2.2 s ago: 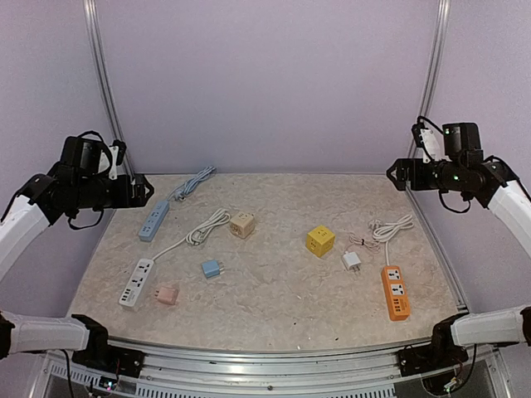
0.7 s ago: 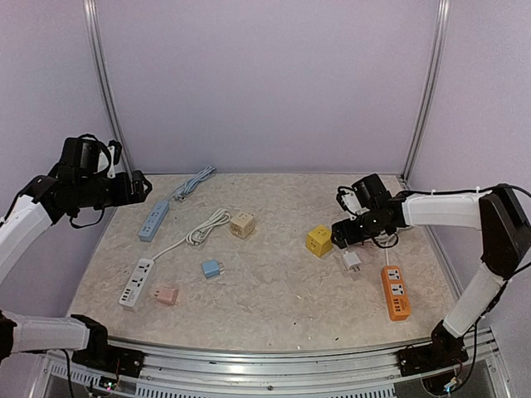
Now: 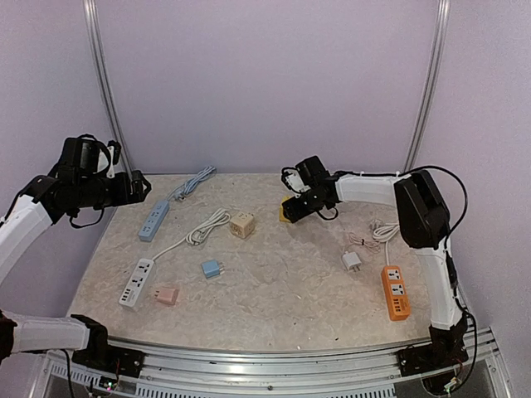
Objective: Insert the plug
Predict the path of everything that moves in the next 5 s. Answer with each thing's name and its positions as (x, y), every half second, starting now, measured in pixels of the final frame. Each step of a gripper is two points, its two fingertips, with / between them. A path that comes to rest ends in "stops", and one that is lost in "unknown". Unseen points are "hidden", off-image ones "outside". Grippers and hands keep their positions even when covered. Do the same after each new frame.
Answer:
white charger with cable: (352, 260) (352, 260) (352, 260) (352, 260) hidden hidden (264, 234) stops
orange power strip: (396, 293) (396, 293) (396, 293) (396, 293) (396, 293) (396, 293) (396, 293) (396, 293) (395, 293) (367, 282) (328, 261)
robot's right gripper: (285, 215)/(302, 207) (307, 227)/(331, 215) (335, 245)/(361, 236) (338, 266)/(360, 258) (334, 263)/(346, 259) (260, 237)/(276, 231) (300, 246)/(328, 234) (358, 263)/(392, 266) (379, 280)/(410, 293) (366, 283)/(394, 293) (296, 249)/(324, 256)

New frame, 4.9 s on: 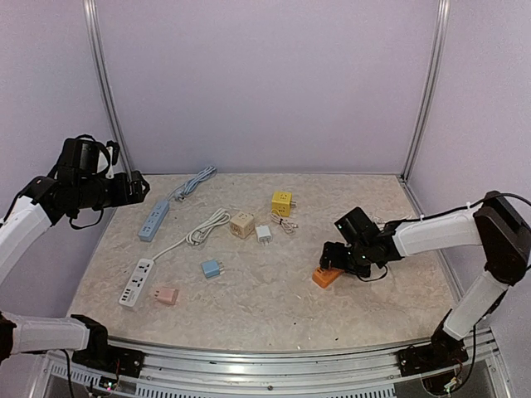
orange power strip: (335, 269) (304, 237) (304, 235) (306, 238) (310, 246) (314, 257) stops
robot's right gripper: (320, 261)/(349, 268) (267, 240)/(296, 240) (295, 210)/(324, 205) (287, 223)/(311, 215) (292, 249)/(311, 241) (279, 232)/(298, 221) (257, 223)/(279, 212) (254, 230)/(274, 221) (255, 233)/(273, 226) (255, 236)/(272, 229) (260, 235)/(271, 231)

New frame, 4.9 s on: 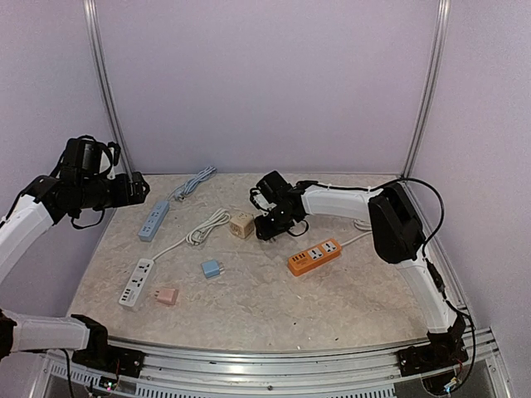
white charger with cable: (266, 233) (284, 231) (294, 201) (305, 190) (312, 187) (311, 186) stops
robot's left gripper: (117, 194)/(148, 188) (120, 195)/(151, 190) (164, 175)/(199, 173) (247, 191)/(281, 203) (283, 192)/(311, 207) (292, 189)/(319, 205) (293, 190)/(314, 202) (300, 193)/(313, 201) (302, 196)/(309, 200) (288, 189)/(304, 197) (292, 188)/(308, 197)
robot's right gripper: (260, 236)/(271, 231) (277, 236)/(287, 233) (286, 195)/(295, 197) (300, 186)/(306, 192) (307, 183)/(311, 190) stops

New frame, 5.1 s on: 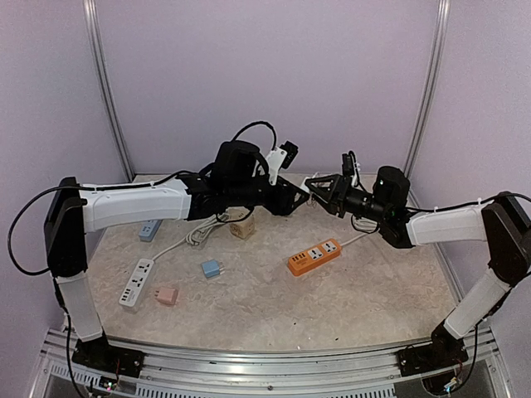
white charger with cable: (307, 186) (307, 187) (306, 188) (304, 187) (304, 189) (305, 195) (308, 194) (319, 195) (346, 213) (349, 228) (346, 231)
robot's left gripper: (292, 187)/(308, 197) (294, 185)/(308, 195) (295, 189)/(309, 198) (298, 193)/(307, 199) (297, 195)/(303, 200) (298, 201)/(303, 207) (298, 199)/(304, 205) (278, 207)/(301, 231) (276, 230)/(297, 253) (288, 240)/(306, 261) (289, 255)/(303, 273)
robot's right gripper: (306, 183)/(308, 190) (305, 188)/(307, 195) (304, 187)/(307, 194) (304, 183)/(306, 191) (304, 185)/(306, 194) (301, 182)/(305, 194) (302, 184)/(307, 192) (317, 182)/(323, 187) (343, 207)/(353, 207) (344, 219)/(355, 218) (341, 221)/(352, 220)

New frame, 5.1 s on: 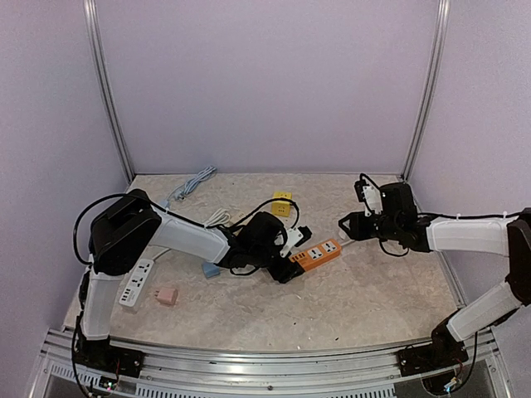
white charger with cable: (345, 231) (339, 234) (333, 237) (329, 237) (329, 238) (329, 239) (329, 240) (329, 241) (330, 242) stops
robot's right gripper: (340, 223)/(351, 221) (335, 226)/(346, 224) (327, 233)/(338, 229) (323, 233)/(334, 228) (322, 235)/(334, 230) (323, 235)/(334, 230) (323, 237)/(334, 232) (322, 239)/(334, 235) (324, 239)/(335, 236) (323, 249)/(340, 243) (322, 248)/(347, 240)

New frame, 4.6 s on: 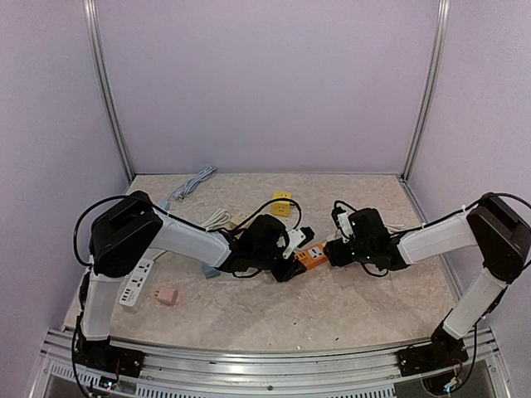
blue plug adapter: (212, 269) (212, 269) (212, 269) (212, 269) hidden hidden (212, 269) (212, 269) (218, 263) (243, 222) (280, 200)
robot's left gripper: (295, 258)/(304, 269) (293, 256)/(305, 271) (285, 250)/(305, 273) (245, 229)/(268, 253) (202, 251)/(219, 279) (206, 259)/(220, 282) (209, 261)/(220, 279) (211, 263)/(220, 277) (216, 261)/(222, 272) (237, 209)/(248, 215) (287, 195)/(293, 199)
robot's right gripper: (324, 250)/(342, 244) (321, 247)/(349, 237) (331, 242)/(359, 234) (333, 243)/(361, 235) (331, 245)/(358, 237) (330, 245)/(357, 236) (330, 244)/(357, 236) (330, 243)/(358, 235) (330, 243)/(358, 234) (340, 229)/(365, 221) (326, 230)/(340, 218)

